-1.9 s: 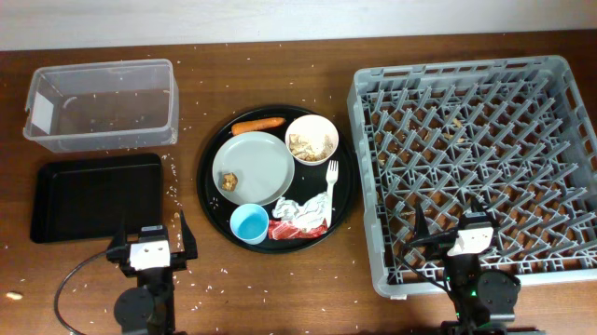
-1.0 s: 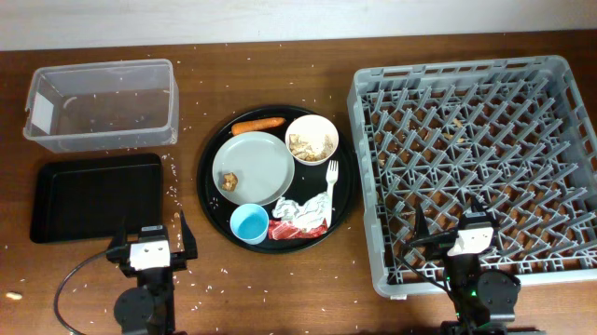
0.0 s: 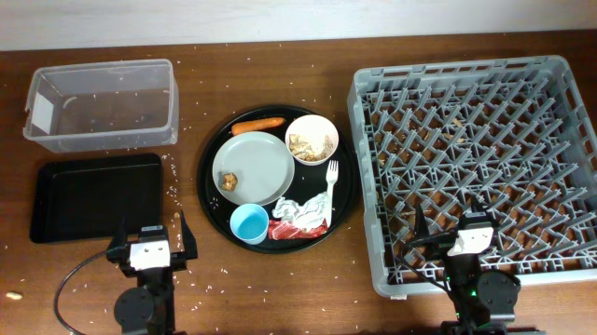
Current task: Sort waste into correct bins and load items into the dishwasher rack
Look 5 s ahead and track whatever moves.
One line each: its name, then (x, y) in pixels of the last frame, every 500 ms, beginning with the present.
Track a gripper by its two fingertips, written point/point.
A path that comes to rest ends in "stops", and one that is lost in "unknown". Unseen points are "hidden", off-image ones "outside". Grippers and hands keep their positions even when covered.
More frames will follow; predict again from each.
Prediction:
blue cup: (249, 224) (249, 224) (249, 224) (249, 224) (249, 224) (249, 224) (249, 224) (248, 222) (272, 145) (301, 107) (341, 102)
robot's left gripper: (127, 219)/(180, 213) (127, 219)/(180, 213) (127, 219)/(180, 213) (126, 215)/(180, 210) (113, 159)/(172, 161) (202, 135)/(241, 147) (220, 209)/(245, 210) (230, 224)/(235, 224) (260, 127)/(260, 127) (286, 106)/(286, 106) (306, 115)/(307, 114)
robot's right gripper: (420, 204)/(470, 198) (420, 204)/(470, 198) (420, 204)/(470, 198) (418, 201)/(469, 193) (443, 147)/(504, 138) (415, 129)/(464, 118) (406, 149)/(449, 143) (403, 153)/(445, 148) (390, 112)/(425, 102) (309, 118)/(317, 90) (300, 118)/(304, 101)

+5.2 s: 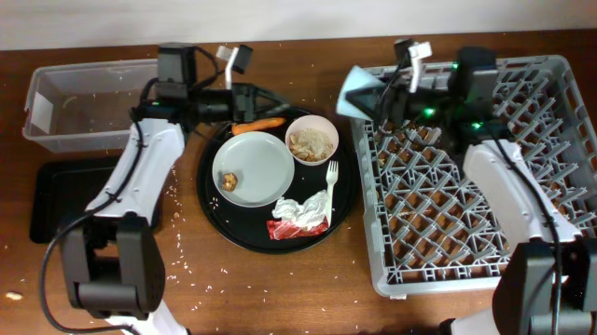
blue cup: (361, 94) (439, 146) (459, 195) (457, 197) (455, 200) stops
robot's left gripper: (288, 104)/(290, 103) (228, 120)/(238, 116) (217, 125)/(229, 122) (214, 126)/(226, 124) (206, 111)/(219, 110) (228, 142)/(245, 146) (250, 119)/(275, 130) (269, 118)/(292, 130) (272, 125)/(290, 134) (280, 121)/(297, 131) (282, 130)/(296, 136)
robot's right gripper: (347, 96)/(355, 88) (449, 156)/(480, 162) (437, 191)/(465, 197) (435, 189)/(480, 202) (390, 121)/(437, 124) (343, 123)/(385, 118) (336, 128)/(377, 121) (338, 129)/(379, 123) (340, 129)/(382, 122) stops

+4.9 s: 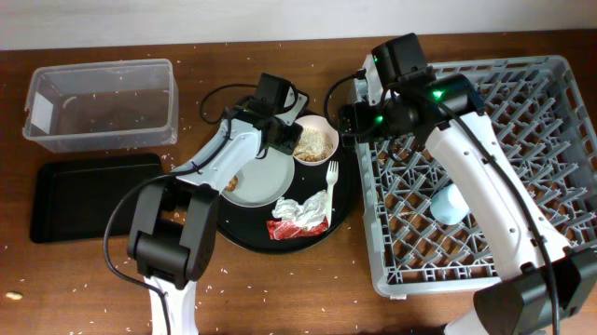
pale pink bowl: (312, 140) (312, 140) (312, 140) (312, 140) (311, 138) (308, 132) (254, 121) (175, 137) (144, 187) (104, 198) (110, 171)
rice and food scraps: (311, 145) (311, 145) (311, 145) (311, 145) (311, 145) hidden hidden (166, 141) (135, 191) (97, 209) (109, 204)
robot's left gripper: (283, 130)/(297, 137) (281, 136)/(291, 139) (303, 124)/(314, 129) (331, 143)/(339, 151) (333, 150)/(337, 155) (332, 151)/(332, 151) (278, 117)/(278, 117) (170, 120)/(170, 120) (144, 179)/(144, 179) (116, 179)/(116, 179) (104, 157)/(104, 157)
robot's right gripper: (340, 129)/(384, 122) (341, 129)/(384, 122) (343, 128)/(387, 122) (351, 130)/(396, 125) (351, 130)/(396, 125) (351, 130)/(396, 125) (350, 123)/(394, 118) stops

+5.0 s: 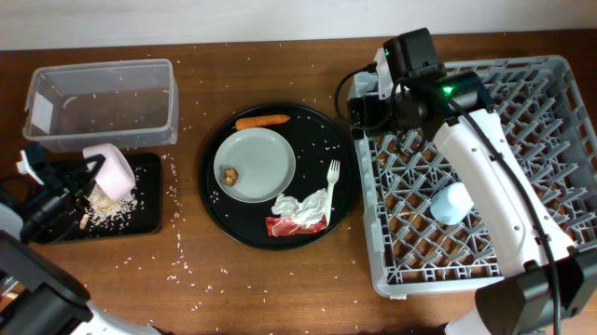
pale pink bowl: (110, 171) (91, 180) (95, 178) (107, 170) (133, 131) hidden (312, 113) (311, 130) stops
robot's left gripper: (104, 157)/(104, 157) (81, 165)/(81, 165) (81, 165)/(81, 165) (82, 162)/(82, 162) (127, 121)/(127, 121) (305, 82)/(305, 82) (336, 131)/(336, 131) (324, 141)/(334, 153) (278, 133)/(296, 140) (276, 178)/(291, 183) (279, 185)/(284, 188)
robot's right gripper: (351, 121)/(395, 115) (351, 122)/(395, 116) (351, 123)/(396, 117) (351, 121)/(395, 116) (352, 121)/(396, 115) (386, 78)/(435, 77) (393, 87)/(443, 87) (393, 88)/(444, 87) (394, 92)/(444, 91) (394, 96)/(445, 96) (395, 99)/(445, 99)

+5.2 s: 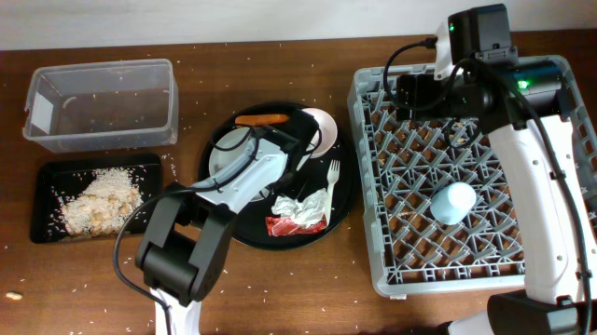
grey plate: (249, 165) (242, 168) (225, 153) (199, 126) (161, 121) (133, 137) (136, 151) (152, 147) (190, 150) (232, 173) (242, 185)
brown food chunk: hidden hidden hidden hidden hidden (115, 159) (124, 173) (139, 174) stops
robot's left gripper: (280, 186)/(282, 187) (277, 187)/(277, 187) (276, 171)/(276, 171) (263, 131)/(263, 131) (189, 105)/(189, 105) (157, 128)/(157, 128) (156, 147)/(156, 147) (128, 136)/(128, 136) (234, 142)/(234, 142) (274, 189)/(274, 189) (266, 178)/(284, 187)

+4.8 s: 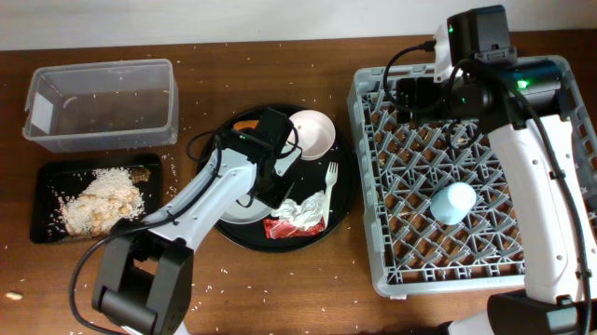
grey plate: (242, 185) (243, 185) (245, 191) (248, 196) (248, 199) (248, 202) (248, 204) (248, 204) (248, 204) (259, 185) (285, 137)
carrot: (258, 126) (258, 126) (257, 132) (256, 137) (204, 159) (139, 185) (106, 205) (115, 211) stops
crumpled white napkin: (298, 210) (298, 210) (303, 213) (307, 215) stops
red wrapper: (293, 228) (293, 228) (298, 231) (303, 235) stops
robot's left gripper: (265, 191)/(280, 198) (251, 68)/(277, 89) (264, 114)/(280, 133) (262, 132)/(267, 136) (229, 100)/(236, 103) (131, 142)/(140, 141) (103, 202)/(108, 197) (81, 179)/(110, 159) (111, 163)/(144, 146) (111, 164)/(145, 147) (107, 167)/(150, 146)
robot's right gripper: (397, 104)/(449, 102) (397, 102)/(449, 100) (396, 102)/(449, 100) (396, 102)/(449, 100) (396, 102)/(449, 101) (396, 102)/(449, 100) (394, 104)/(446, 102) (357, 92)/(407, 85) (252, 198)/(283, 187) (281, 191)/(285, 191) (292, 149)/(292, 149)

